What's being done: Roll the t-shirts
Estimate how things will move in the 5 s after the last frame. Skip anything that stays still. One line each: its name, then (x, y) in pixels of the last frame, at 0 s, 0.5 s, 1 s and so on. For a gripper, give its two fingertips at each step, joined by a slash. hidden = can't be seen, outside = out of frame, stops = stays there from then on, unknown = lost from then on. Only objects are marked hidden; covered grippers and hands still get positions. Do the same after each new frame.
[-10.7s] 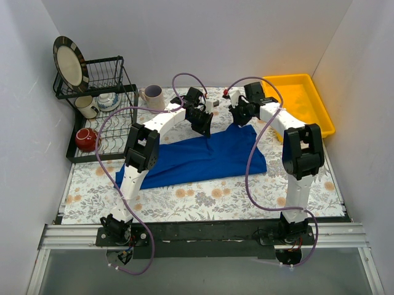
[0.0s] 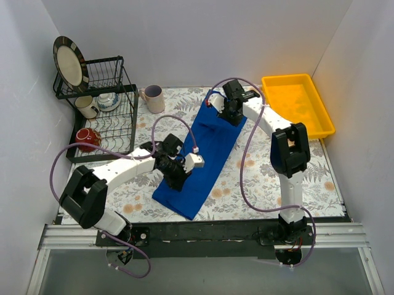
blue t-shirt: (203, 156) (205, 156) (208, 155) (210, 155) (211, 155) (211, 155) (211, 155) (211, 155) (211, 155) (211, 154) (210, 151)
robot's left gripper: (181, 190)/(181, 191) (202, 210)/(202, 211) (221, 203)/(221, 209) (184, 154)/(195, 171) (183, 185)/(179, 208) (197, 194)/(189, 206) (197, 203)/(190, 211) (200, 210)/(194, 215) (199, 214)/(197, 216) (194, 214)/(193, 215) (195, 209)/(195, 211)
robot's right gripper: (233, 125)/(235, 122) (222, 123)/(223, 120) (215, 112)/(218, 108) (243, 119)/(250, 108) (244, 176)/(247, 155) (242, 202)/(233, 188) (240, 210)/(233, 202) (243, 218)/(235, 210) (239, 217)/(236, 213) (238, 206)/(237, 205) (235, 199)/(235, 199)

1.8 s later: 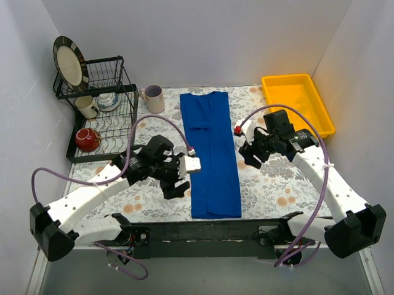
blue t-shirt: (211, 155) (211, 155) (211, 155) (211, 155) (211, 155) (211, 155) (210, 153) (209, 150) (209, 147) stops
robot's left gripper: (182, 177)/(185, 196) (190, 192)/(182, 209) (197, 200)/(190, 209) (198, 207)/(192, 213) (201, 212)/(196, 216) (196, 214)/(195, 215) (196, 211)/(195, 212) (195, 202)/(195, 203) (193, 195)/(194, 196) (191, 191)/(191, 192) (188, 189)/(188, 190)
robot's right gripper: (245, 163)/(251, 148) (246, 195)/(239, 177) (238, 206)/(231, 197) (242, 215)/(235, 207) (240, 217)/(235, 211) (239, 213)/(238, 211) (236, 202)/(236, 201) (235, 196)/(235, 196) (232, 190)/(232, 189) (229, 186)/(229, 186) (226, 183)/(226, 183)

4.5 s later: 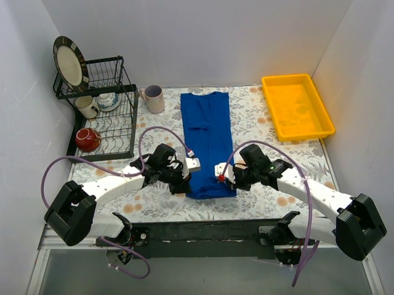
robot's left gripper: (191, 191)/(191, 192) (188, 189)/(188, 190) (184, 177)/(189, 185) (191, 181)/(192, 185) (191, 190)/(192, 192) (190, 187)/(192, 193) (190, 180)/(191, 193) (193, 183)/(196, 189) (200, 186)/(204, 187) (206, 178)/(209, 177) (227, 192)/(229, 192)
robot's right gripper: (229, 186)/(229, 186) (226, 183)/(226, 183) (224, 177)/(225, 166) (225, 179)/(225, 172) (223, 183)/(223, 177) (226, 185)/(227, 179) (220, 168)/(221, 165) (217, 180)/(217, 179) (220, 175)/(220, 173) (227, 147)/(228, 146) (241, 139)/(242, 138)

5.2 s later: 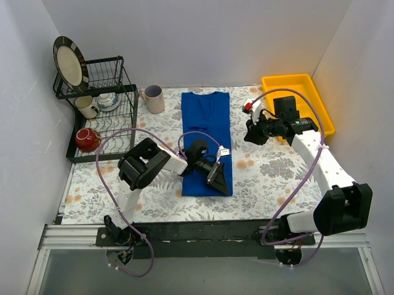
robot's left gripper: (227, 193)/(229, 193) (225, 178)/(227, 183) (195, 179)/(194, 195) (196, 180)/(194, 195) (196, 189)/(194, 197) (196, 188)/(196, 189) (201, 185)/(201, 186) (199, 182)/(199, 182) (197, 178)/(197, 183) (195, 174)/(195, 190) (198, 184)/(197, 198)
robot's right gripper: (244, 139)/(245, 137) (248, 139)/(255, 129) (243, 134)/(250, 124) (245, 144)/(252, 134) (244, 147)/(251, 137) (237, 173)/(240, 159) (224, 193)/(223, 177) (222, 194)/(222, 180) (222, 184)/(222, 184) (223, 187)/(223, 187) (223, 188)/(223, 188)

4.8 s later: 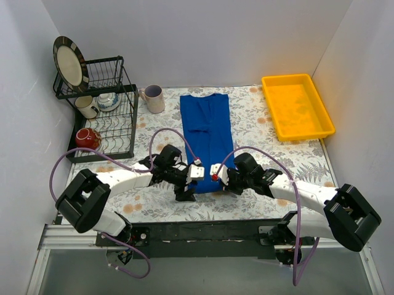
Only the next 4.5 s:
robot's left gripper: (197, 184)/(196, 200) (197, 185)/(197, 189) (194, 189)/(193, 190) (192, 181)/(192, 182) (189, 180)/(189, 180) (180, 179)/(182, 182) (195, 172)/(194, 187) (200, 178)/(198, 189) (201, 180)/(201, 183) (199, 186)/(199, 188)
robot's right gripper: (223, 188)/(223, 188) (224, 190)/(224, 190) (226, 186)/(226, 186) (224, 181)/(224, 181) (222, 180)/(222, 180) (222, 179)/(222, 179) (221, 179)/(221, 179) (221, 180)/(221, 180) (231, 169)/(231, 162) (228, 184)/(228, 166)

